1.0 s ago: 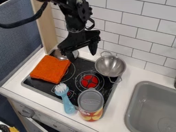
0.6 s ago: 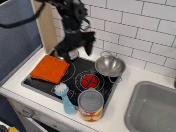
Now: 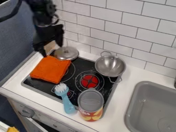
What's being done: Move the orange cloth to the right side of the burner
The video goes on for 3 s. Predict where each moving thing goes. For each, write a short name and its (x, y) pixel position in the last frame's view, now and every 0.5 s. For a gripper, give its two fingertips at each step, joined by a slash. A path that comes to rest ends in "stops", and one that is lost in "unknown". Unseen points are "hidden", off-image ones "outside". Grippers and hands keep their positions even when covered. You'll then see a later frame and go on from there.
orange cloth: (51, 69) (51, 69) (51, 69) (51, 69) (58, 72) (76, 77) (94, 83)
steel bowl with handles: (110, 66) (110, 66) (110, 66) (110, 66) (112, 66) (115, 67) (119, 67)
steel pot lid: (66, 53) (66, 53) (66, 53) (66, 53) (67, 54) (69, 54) (70, 55)
black robot gripper: (45, 57)/(61, 47) (37, 63)/(51, 52) (38, 72)/(51, 63) (40, 77)/(53, 68) (48, 80)/(60, 71) (66, 86)/(79, 77) (83, 91)/(97, 83)

